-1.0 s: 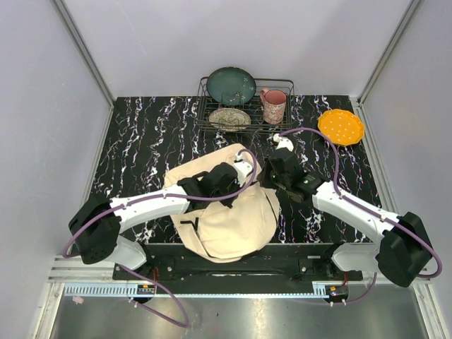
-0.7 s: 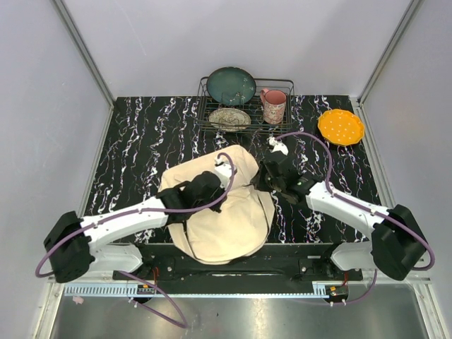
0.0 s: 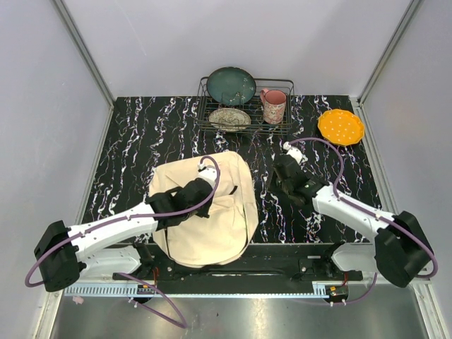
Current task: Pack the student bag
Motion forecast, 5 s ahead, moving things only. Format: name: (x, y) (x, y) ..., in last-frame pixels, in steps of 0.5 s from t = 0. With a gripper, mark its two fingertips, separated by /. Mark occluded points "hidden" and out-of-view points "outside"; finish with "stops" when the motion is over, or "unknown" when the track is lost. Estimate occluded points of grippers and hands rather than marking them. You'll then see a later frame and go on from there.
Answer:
cream backpack: (204, 209) (204, 209) (203, 209) (207, 209) (210, 208) (214, 207) (217, 207) (218, 207) (216, 207) (221, 203) (237, 192)
robot's left gripper: (209, 204)/(209, 204) (211, 205)/(211, 205) (209, 205)/(210, 205) (214, 202)/(214, 202) (216, 200)/(216, 200) (219, 199)/(219, 199) (191, 190)/(215, 197) (157, 200)/(182, 194) (161, 215)/(181, 203) (177, 214)/(193, 205) (202, 186)/(219, 181)
robot's right gripper: (266, 184)/(267, 185) (230, 187)/(239, 190) (232, 193)/(232, 193) (240, 187)/(240, 187) (245, 183)/(245, 183) (249, 181)/(249, 181) (256, 175)/(277, 178) (267, 189)/(287, 196) (249, 205)/(266, 212) (254, 208)/(254, 208) (273, 196)/(273, 196)

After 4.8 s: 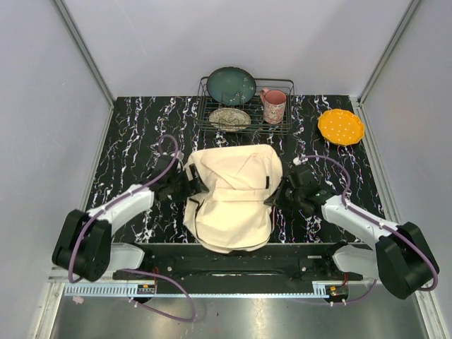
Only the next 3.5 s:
cream backpack: (232, 197) (243, 187) stops
robot's left gripper: (191, 197)/(208, 190) (202, 191)/(221, 187) (176, 197)/(198, 193) (147, 197)/(170, 185) (150, 200)/(172, 188) (152, 199)/(173, 187) (150, 200)/(170, 187) (142, 198)/(162, 183)
robot's right gripper: (266, 203)/(266, 203) (272, 187)/(282, 192) (279, 177)/(298, 185) (309, 176)/(331, 187) (311, 176)/(333, 187) (315, 172)/(337, 184) (312, 162)/(335, 168) (319, 153)/(341, 159)

